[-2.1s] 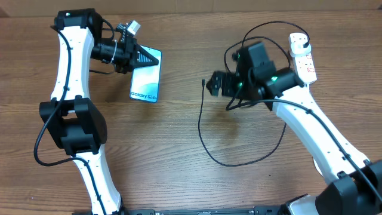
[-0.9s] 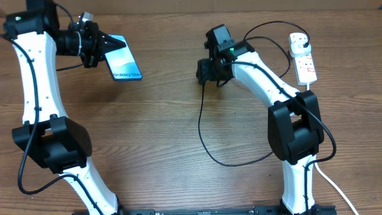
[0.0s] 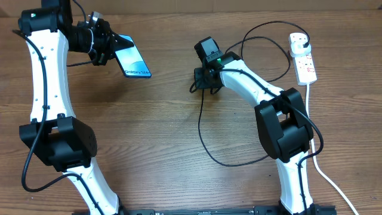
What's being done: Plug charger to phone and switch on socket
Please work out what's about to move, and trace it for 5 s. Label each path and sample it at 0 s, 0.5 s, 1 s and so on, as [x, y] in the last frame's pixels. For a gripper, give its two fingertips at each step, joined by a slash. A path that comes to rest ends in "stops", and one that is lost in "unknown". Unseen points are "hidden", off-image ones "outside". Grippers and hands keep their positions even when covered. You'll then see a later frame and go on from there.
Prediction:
Galaxy S24+ phone: [131, 56] [131, 57] [132, 57] [130, 58] [129, 59] [134, 49] [141, 45] [149, 46] [149, 45] stops
black charging cable: [251, 93] [251, 93] [250, 94] [247, 97] [244, 99] [242, 98] [241, 95] [240, 94] stops
robot's left gripper: [131, 47]/[131, 47] [131, 47]/[131, 47] [131, 49]/[131, 49] [132, 49]/[132, 49] [132, 48]/[132, 48] [139, 36]/[139, 36] [149, 33]/[149, 33] [153, 32]/[153, 31] [153, 31]/[153, 31] [158, 31]/[158, 31] [156, 30]/[156, 30]
robot's right gripper: [202, 82]/[208, 82] [204, 85]/[206, 84] [203, 91]/[203, 91] [186, 92]/[186, 92] [174, 102]/[174, 102] [171, 97]/[171, 97] [166, 87]/[166, 87] [164, 83]/[164, 83] [162, 79]/[162, 79] [161, 79]/[161, 79] [159, 76]/[159, 76]

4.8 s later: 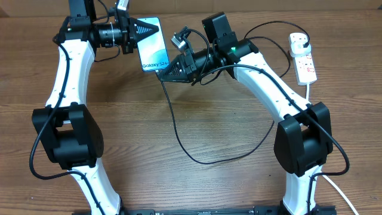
Galaxy S24+ phone: [153, 44] [148, 43] [147, 42] [148, 44] [149, 47] [148, 49] stops
black charging cable: [239, 93] [237, 91] [237, 91] [243, 96] [248, 99] stops
robot's left gripper: [157, 31]/[157, 30] [155, 30]/[155, 30] [152, 30]/[152, 30] [153, 32]/[153, 32] [153, 37]/[153, 36] stops
robot's right gripper: [161, 78]/[161, 78] [157, 74]/[157, 74] [157, 71]/[157, 71] [175, 86]/[175, 86] [200, 92]/[200, 92] [200, 96]/[206, 96] [201, 101]/[208, 102] [201, 98]/[217, 98] [208, 103]/[224, 105] [216, 110]/[228, 111] [199, 107]/[208, 110]

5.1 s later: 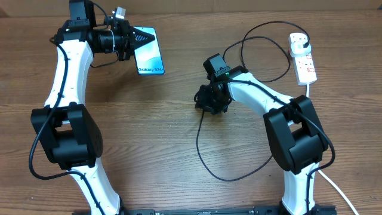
Galaxy S24+ phone: [148, 51] [148, 49] [149, 47] [153, 46] [159, 45] [164, 45] stops
black charging cable: [249, 101] [247, 101] [244, 99] [242, 97] [241, 96] stops
robot's left gripper: [153, 39]/[153, 39] [153, 39]/[153, 39] [156, 34]/[156, 34] [157, 34]/[157, 34] [170, 32]/[170, 31] [171, 32]/[171, 32] stops
robot's right gripper: [199, 108]/[206, 110] [190, 108]/[190, 108] [179, 105]/[179, 105] [175, 102]/[175, 102] [174, 98]/[174, 98] [172, 93]/[172, 93] stops

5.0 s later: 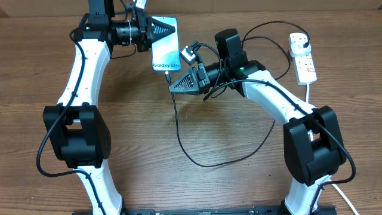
Galaxy S24+ phone: [165, 44] [165, 44] [165, 44] [165, 43] [162, 41] [155, 38] [150, 36] [152, 33] [155, 30] stops
robot's left gripper: [173, 31]/[173, 30] [173, 31]/[173, 31] [173, 31]/[173, 31] [172, 30]/[172, 30] [171, 29]/[171, 29] [170, 26]/[170, 26] [152, 22]/[152, 22] [161, 17]/[161, 16] stops
robot's right gripper: [171, 90]/[171, 90] [171, 90]/[171, 90] [170, 86]/[170, 86] [169, 84]/[169, 84] [168, 81]/[168, 81] [167, 78]/[167, 78] [169, 74]/[169, 74] [165, 71]/[165, 71] stops

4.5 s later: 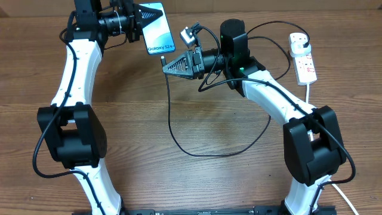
robot's right gripper: [165, 70]/[165, 70] [165, 70]/[165, 70] [165, 70]/[165, 70] [165, 70]/[165, 70] [165, 65]/[165, 65] [164, 63]/[164, 63] [164, 64]/[164, 64] [164, 64]/[164, 64] [164, 63]/[164, 63] [163, 59]/[163, 59] [164, 58]/[164, 58]

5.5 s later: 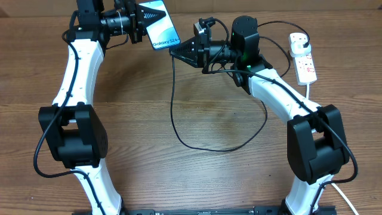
Galaxy S24+ phone: [159, 25] [159, 26] [148, 36] [148, 52] [151, 52] [153, 42] [151, 35] [144, 35] [148, 35] [146, 24] [145, 19]
black charging cable: [237, 86] [238, 86] [242, 96] [243, 102] [242, 99] [240, 94] [239, 91] [239, 91] [239, 90] [238, 87] [239, 86]
robot's left gripper: [165, 16]/[165, 16] [165, 18]/[165, 18] [155, 27]/[155, 27] [155, 49]/[155, 49] [158, 47]/[158, 47] [159, 33]/[159, 33] [158, 25]/[158, 25] [142, 25]/[142, 25] [155, 27]/[155, 27] [150, 10]/[150, 10] [149, 3]/[149, 3]
robot's right gripper: [172, 51]/[172, 51] [172, 54]/[172, 54] [179, 87]/[179, 87] [175, 118]/[175, 118] [169, 107]/[169, 107] [162, 88]/[162, 88] [167, 75]/[167, 75] [165, 76]/[165, 76] [165, 77]/[165, 77] [163, 68]/[163, 68] [172, 55]/[172, 55]

